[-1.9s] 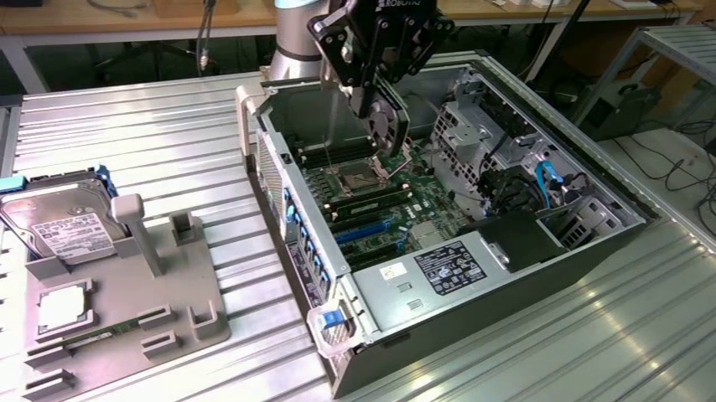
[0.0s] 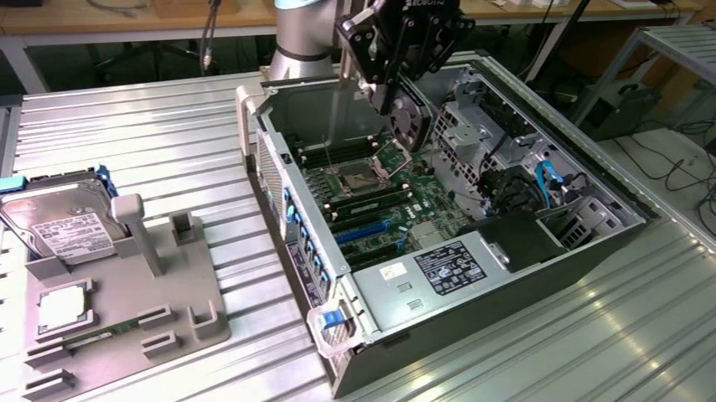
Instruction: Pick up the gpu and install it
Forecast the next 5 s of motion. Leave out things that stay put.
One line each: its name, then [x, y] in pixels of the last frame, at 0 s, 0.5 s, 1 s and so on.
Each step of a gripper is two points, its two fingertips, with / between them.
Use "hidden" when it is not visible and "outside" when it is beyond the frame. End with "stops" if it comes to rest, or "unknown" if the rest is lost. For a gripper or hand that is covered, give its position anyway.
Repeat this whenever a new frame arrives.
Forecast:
graphics card with fan: [392, 102] [399, 100] [405, 98] [411, 97] [419, 95] [427, 93] [435, 91] [441, 89] stops
gripper: [396, 105]/[382, 109] [404, 104]/[389, 107] [409, 103]/[395, 106] [415, 102]/[401, 106] [422, 102]/[409, 104] [431, 100]/[418, 103] [440, 99]/[427, 102] [446, 99]/[433, 101] stops

